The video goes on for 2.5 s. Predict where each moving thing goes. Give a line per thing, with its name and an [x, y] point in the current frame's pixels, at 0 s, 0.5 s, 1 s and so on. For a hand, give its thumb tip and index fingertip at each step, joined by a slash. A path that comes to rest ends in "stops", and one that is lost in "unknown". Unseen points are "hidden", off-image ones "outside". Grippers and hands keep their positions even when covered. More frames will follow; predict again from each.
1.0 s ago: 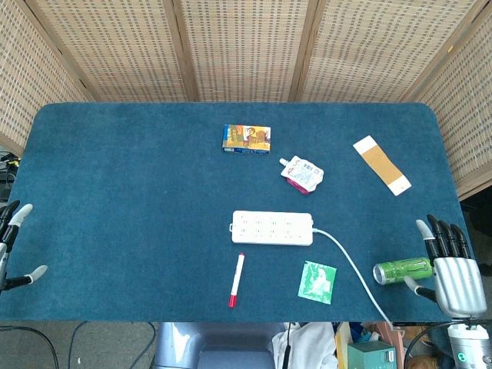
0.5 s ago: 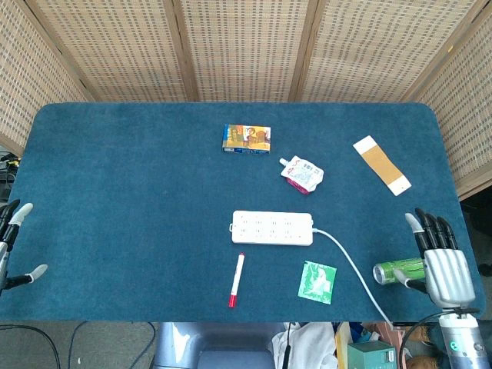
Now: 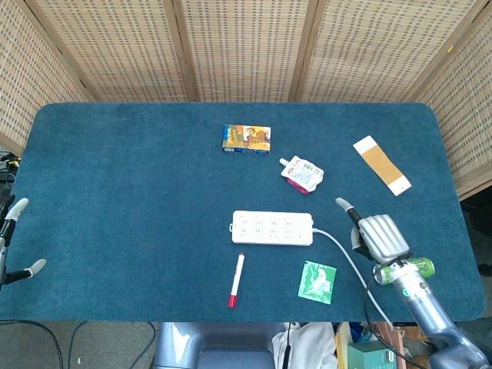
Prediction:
right robot hand: [354, 231]/[338, 201] [325, 239]/[309, 217] [318, 241]/[304, 225] [315, 241]/[300, 226] [313, 240]/[299, 224] [329, 232]/[317, 207]

